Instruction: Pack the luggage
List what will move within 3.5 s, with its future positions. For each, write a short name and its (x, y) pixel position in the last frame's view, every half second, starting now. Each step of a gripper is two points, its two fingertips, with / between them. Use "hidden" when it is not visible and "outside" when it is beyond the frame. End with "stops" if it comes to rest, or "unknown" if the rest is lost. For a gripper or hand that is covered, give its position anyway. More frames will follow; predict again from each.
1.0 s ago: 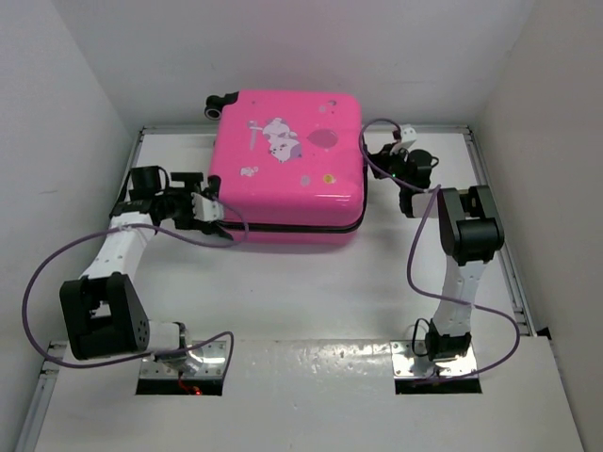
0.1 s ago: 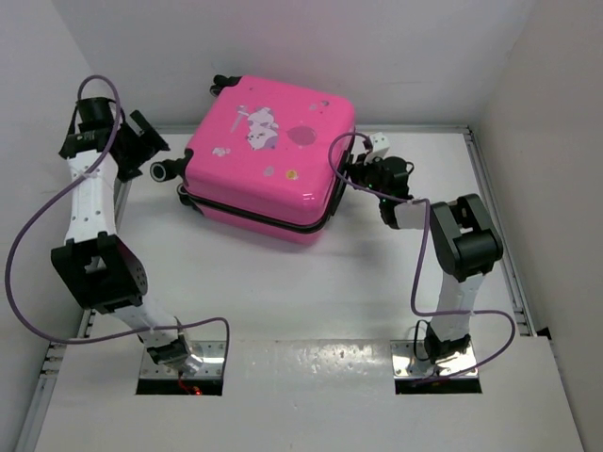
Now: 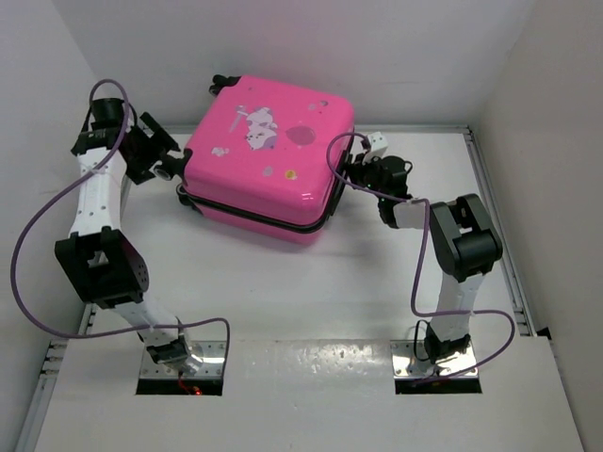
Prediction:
pink hard-shell suitcase: (268, 160) (268, 160) (271, 158) (276, 165) (253, 187) (253, 185) (256, 179) (259, 175)
robot's left gripper: (153, 173)/(175, 149) (172, 176)/(183, 145) (191, 178)/(193, 160) (188, 182)/(193, 164) (152, 196)/(162, 182) (151, 189)/(163, 177) (158, 175)/(171, 165) (157, 159)/(175, 150)
robot's right gripper: (346, 166)/(346, 166) (346, 166)/(346, 166) (347, 165)/(347, 165) (353, 176)/(353, 176) (338, 214)/(338, 214) (354, 192)/(354, 192) (348, 164)/(348, 164) (348, 157)/(356, 150)

